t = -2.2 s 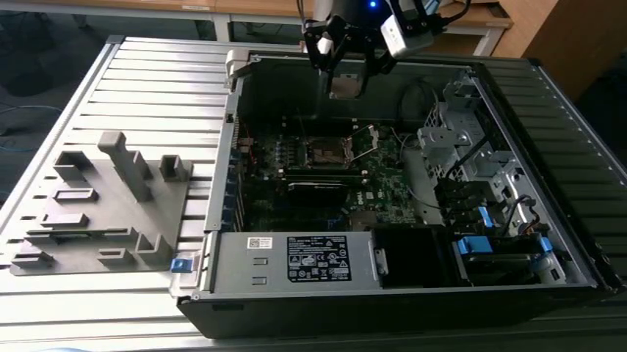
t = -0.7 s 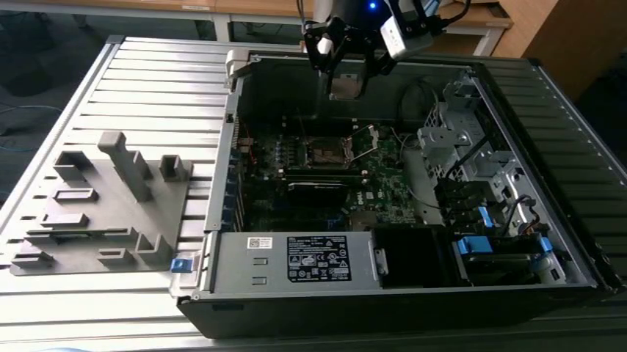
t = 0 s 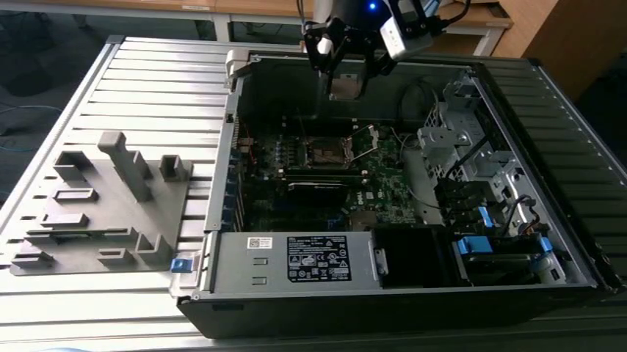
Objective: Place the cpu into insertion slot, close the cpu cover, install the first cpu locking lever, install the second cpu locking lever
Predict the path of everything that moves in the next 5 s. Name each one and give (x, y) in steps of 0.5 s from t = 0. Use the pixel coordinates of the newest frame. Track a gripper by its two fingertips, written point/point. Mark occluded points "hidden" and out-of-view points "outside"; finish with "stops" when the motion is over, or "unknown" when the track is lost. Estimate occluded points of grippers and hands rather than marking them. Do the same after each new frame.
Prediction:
silver CPU chip: (345, 90) (345, 90) (345, 90) (345, 90) (345, 91) (345, 91) (345, 92) (345, 93) (343, 96) (342, 100) (341, 103)
gripper: (357, 94)/(331, 93) (357, 94)/(331, 93) (357, 95)/(331, 94) (357, 95)/(331, 94) (357, 95)/(331, 95) (357, 96)/(331, 95) (357, 96)/(331, 96) (356, 98)/(330, 97) (356, 100)/(330, 100) (355, 103)/(329, 103) (354, 106)/(329, 106)

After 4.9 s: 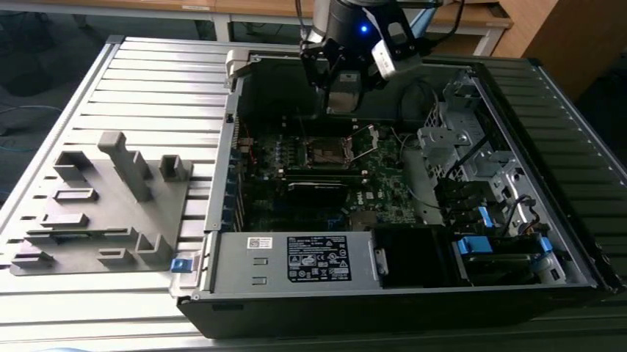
silver CPU chip: (341, 103) (341, 104) (340, 106) (340, 108) (339, 111) (338, 114) (336, 116) (334, 119) stops
gripper: (354, 106)/(329, 105) (354, 108)/(328, 108) (353, 109)/(328, 109) (353, 109)/(328, 109) (353, 112)/(328, 112) (352, 116)/(327, 116) (348, 117)/(324, 117) (347, 121)/(323, 121) stops

